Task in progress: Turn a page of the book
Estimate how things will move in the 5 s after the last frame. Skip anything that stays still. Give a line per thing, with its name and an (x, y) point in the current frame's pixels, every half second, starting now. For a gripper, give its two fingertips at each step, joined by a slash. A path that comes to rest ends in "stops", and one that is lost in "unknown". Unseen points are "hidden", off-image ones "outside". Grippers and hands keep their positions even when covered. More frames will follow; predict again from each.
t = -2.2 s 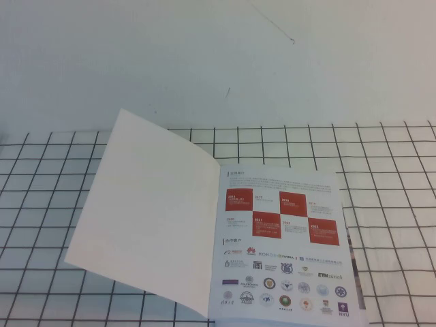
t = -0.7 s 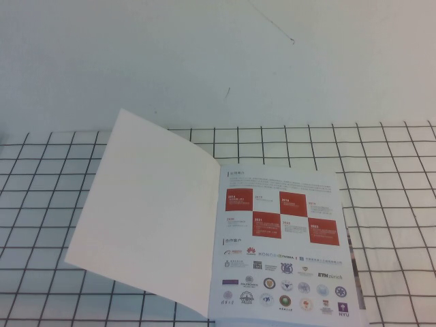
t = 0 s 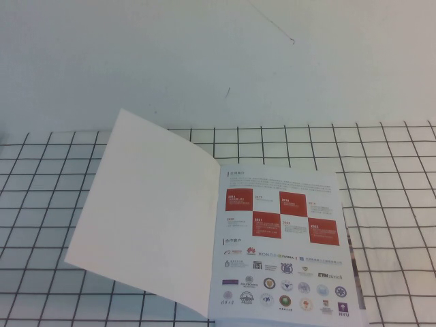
robot's left gripper: outside outside outside outside outside (42, 228)/(42, 228) (126, 222)/(126, 221) (136, 223)/(136, 223) (143, 264)/(143, 264) (145, 269)/(145, 269) (145, 269)/(145, 269)
robot's right gripper: outside outside outside outside outside outside outside (361, 243)/(363, 243) (335, 249)/(352, 250) (335, 260)/(356, 262) (332, 257)/(353, 260)

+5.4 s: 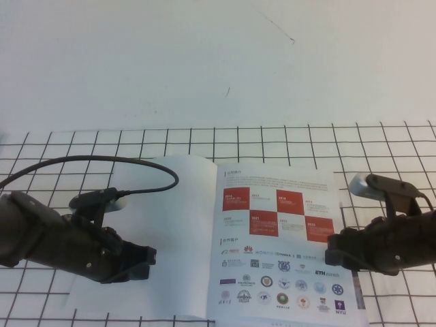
printed book page: (280, 244) (281, 243) (282, 242) (282, 241) (280, 241) (280, 240) (280, 240) (280, 240) (277, 235) (268, 224) (256, 211)
robot's left gripper: (145, 269)/(145, 269) (145, 269)/(145, 269) (191, 245)/(191, 245) (206, 248)/(206, 248) (208, 255)/(208, 255) stops
robot's right gripper: (328, 253)/(349, 257) (314, 243)/(333, 246) (314, 240)/(334, 240) (313, 241)/(333, 240) (318, 237)/(339, 238) (321, 237)/(347, 237) (320, 249)/(347, 248) (319, 250)/(345, 249) (314, 248)/(339, 249) (298, 223)/(320, 224) (273, 221)/(290, 216)

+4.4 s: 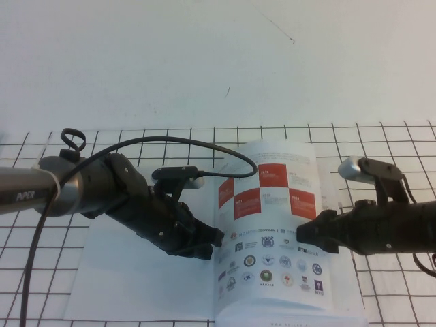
printed book page: (271, 226) (258, 213) (250, 202) (251, 202) (251, 203) (249, 205) (249, 205) (249, 204) (249, 204) (246, 202) (239, 192)
robot's left gripper: (208, 256)/(208, 256) (208, 256)/(208, 256) (208, 256)/(208, 256) (208, 256)/(208, 256) (208, 256)/(208, 256) (197, 203)/(197, 203) (180, 203)/(180, 204) (263, 316)/(263, 316) (269, 315)/(269, 315) (262, 282)/(262, 282) (245, 262)/(245, 262)
robot's right gripper: (301, 231)/(324, 233) (279, 224)/(297, 221) (266, 203)/(281, 198) (261, 198)/(275, 192) (258, 198)/(271, 193) (255, 205)/(267, 201) (254, 205)/(266, 202) (254, 204)/(266, 202) (254, 204)/(266, 203) (252, 204)/(263, 204) (249, 208)/(256, 207)

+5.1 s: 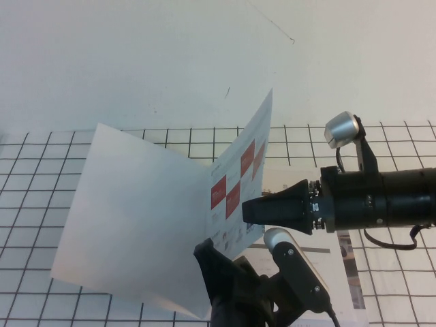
printed book page: (238, 189) (232, 184) (223, 183) (209, 184) (206, 184) (206, 184) (195, 179) (174, 184) (161, 205) (148, 226) (140, 236)
robot's left gripper: (240, 259)/(241, 259) (231, 262)/(231, 262) (226, 263)/(227, 263) (213, 258)/(213, 258) (212, 259)/(213, 259) (212, 259)/(212, 259) (201, 255)/(201, 256) (178, 252)/(178, 252) (149, 226)/(149, 226) (107, 243)/(107, 243) (114, 273)/(114, 273)
robot's right gripper: (248, 209)/(255, 207) (247, 194)/(252, 190) (245, 149)/(245, 149) (320, 70)/(321, 70) (324, 222)/(324, 221) (320, 260)/(320, 260) (324, 273)/(324, 272) stops

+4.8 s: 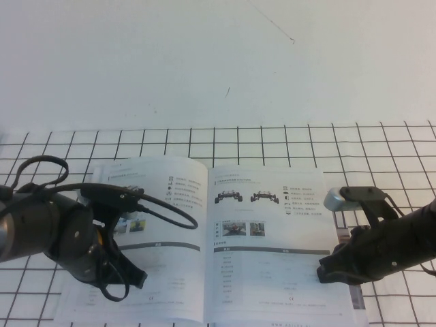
printed book page: (140, 238) (139, 233) stops
robot's left gripper: (112, 273)/(112, 273) (113, 269)/(113, 269) (100, 206)/(100, 206) (73, 189)/(73, 189) (11, 230)/(11, 230) outside (25, 289)/(25, 289) (28, 294)/(28, 294) (27, 295)/(27, 295) outside outside
robot's right gripper: (323, 273)/(323, 273) (323, 274)/(323, 274) (319, 271)/(319, 271) (323, 222)/(323, 222) (388, 146)/(388, 146) outside outside outside outside stops

